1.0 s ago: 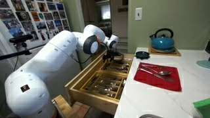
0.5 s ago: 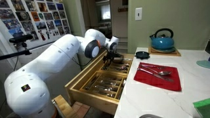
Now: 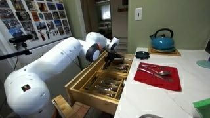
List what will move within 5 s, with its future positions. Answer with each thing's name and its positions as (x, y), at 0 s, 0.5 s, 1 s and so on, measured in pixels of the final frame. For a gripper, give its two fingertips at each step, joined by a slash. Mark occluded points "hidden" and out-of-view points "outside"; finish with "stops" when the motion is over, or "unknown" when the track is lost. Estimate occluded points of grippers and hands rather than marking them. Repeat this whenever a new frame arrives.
silver table knife: (106, 66) (106, 66) (106, 65) (108, 60) (111, 56) (114, 53) (116, 53) (119, 53) (122, 55) (124, 56) (129, 59)
gripper: (109, 64)/(106, 64) (108, 64)/(106, 64) (107, 63)/(106, 63) (109, 59)/(108, 59) (112, 53)/(111, 53) (115, 50)/(114, 50) (118, 52)/(116, 51) (119, 55)/(118, 54) (121, 59)/(120, 58) (121, 59)/(120, 58) (127, 62)/(126, 61)

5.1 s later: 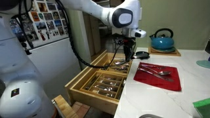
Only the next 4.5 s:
silver table knife: (131, 59) (143, 65) (149, 72) (153, 76) (156, 78) stops
gripper: (128, 62)/(127, 61) (138, 68)/(137, 67) (144, 74)/(144, 73) (147, 78)/(147, 76) (149, 80)/(149, 79) (150, 80)/(150, 78) (149, 80)/(149, 76) (151, 72)/(149, 67) (149, 62)/(142, 56) (146, 57)/(136, 52)

